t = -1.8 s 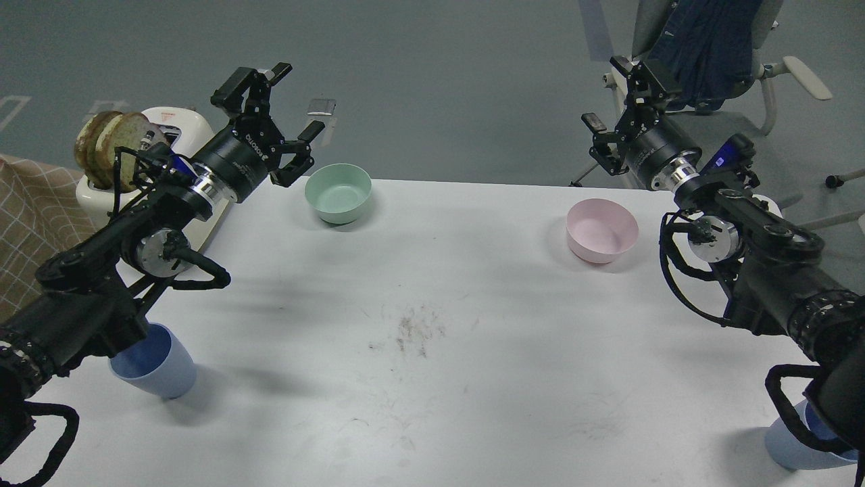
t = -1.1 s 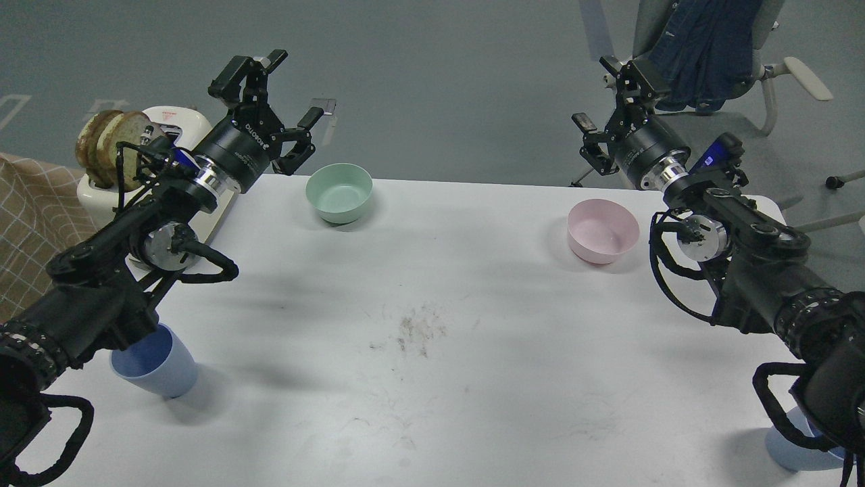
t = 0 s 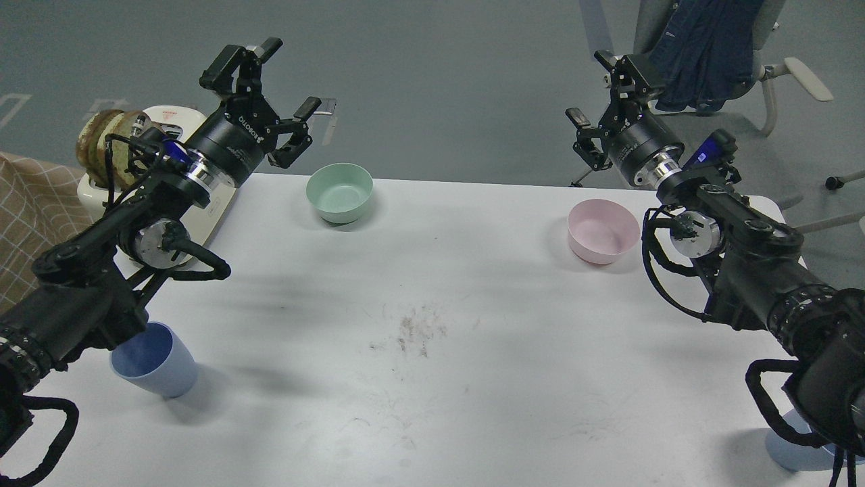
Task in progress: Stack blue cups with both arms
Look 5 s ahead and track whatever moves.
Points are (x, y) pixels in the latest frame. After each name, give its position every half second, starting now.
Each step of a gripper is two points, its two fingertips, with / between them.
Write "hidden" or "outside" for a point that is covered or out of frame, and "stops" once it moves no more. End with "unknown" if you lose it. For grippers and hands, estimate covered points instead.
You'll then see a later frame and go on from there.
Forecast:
blue cup: (154, 360) (154, 360) (154, 360) (154, 360) (155, 360) (155, 359) (148, 353) (184, 343) (314, 328) (444, 313) (491, 313)
robot's left gripper: (275, 43)/(314, 97) (276, 42)/(314, 96) (276, 33)/(309, 90) (214, 139)/(185, 145) (141, 317)/(97, 297) (151, 331)/(124, 322) (134, 333)/(134, 333) (138, 285)/(138, 285) (331, 198)/(331, 198) (480, 270)/(480, 270) (486, 291)/(486, 291)
robot's right gripper: (599, 58)/(571, 111) (595, 59)/(567, 112) (595, 59)/(567, 111) (616, 69)/(588, 121) (611, 71)/(584, 123) (608, 73)/(580, 125) (608, 73)/(581, 124) (615, 61)/(587, 114) outside/(587, 0) outside outside

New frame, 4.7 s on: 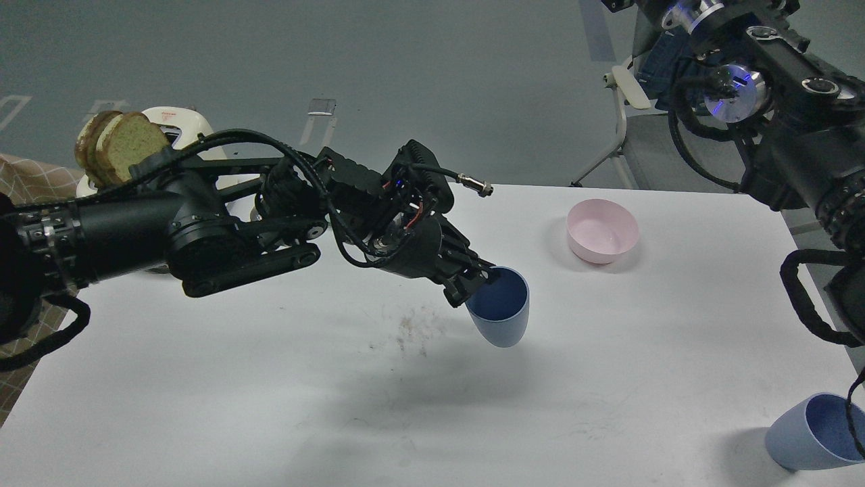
blue cup: (499, 307) (489, 315) (482, 321) (477, 326) stops
blue cup: (816, 433) (816, 433) (816, 433) (816, 433) (816, 433) (816, 433) (816, 433) (816, 433) (815, 433) (809, 416) (760, 315)
robot's left gripper: (496, 277)/(496, 277) (479, 295)/(479, 295) (488, 320)/(474, 280) (538, 149)/(499, 129) outside/(362, 29) outside/(346, 55) (341, 5)/(356, 65) (337, 18)/(352, 76) (331, 25)/(347, 82) (332, 33)/(346, 89) (331, 32)/(347, 89)
robot's right gripper: outside outside outside outside (720, 54)/(731, 98) (855, 303)/outside outside (854, 408)/outside (841, 424)/(855, 423) (839, 424)/(839, 424) (795, 290)/(795, 290)

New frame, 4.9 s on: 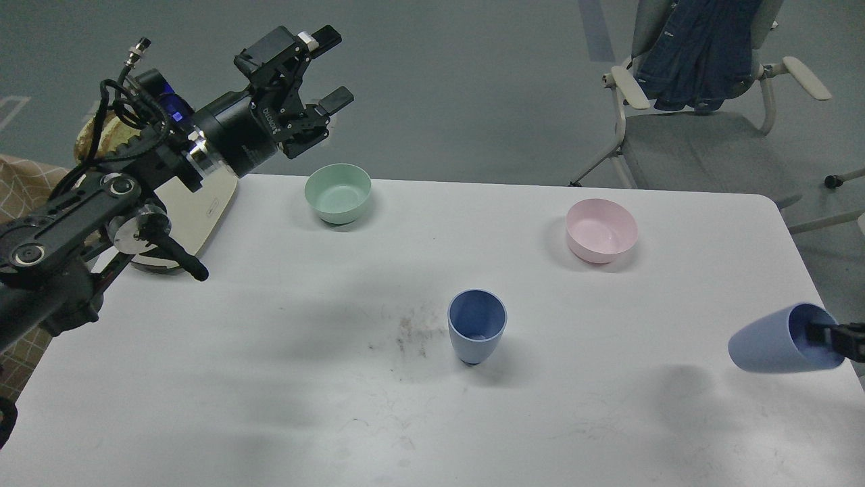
blue cup: (787, 340) (636, 199) (518, 251) (490, 263) (492, 279) (493, 286) (489, 292) (481, 304) stops
robot's left gripper: (332, 32)/(347, 89) (328, 28)/(343, 86) (328, 28)/(344, 85) (328, 28)/(344, 85) (326, 26)/(342, 83) (324, 24)/(341, 82) (323, 23)/(340, 81) (321, 19)/(338, 77) (308, 21)/(329, 80) (292, 75)/(317, 127) unknown
robot's right gripper: (813, 338)/(813, 338) (654, 189)/(654, 189) (525, 234)/(525, 234) (496, 239)/(496, 239) (501, 258)/(501, 258) (504, 266)/(504, 266) (495, 280)/(505, 263) (478, 278)/(507, 239) (510, 2)/(535, 47) (620, 13)/(595, 70) unknown

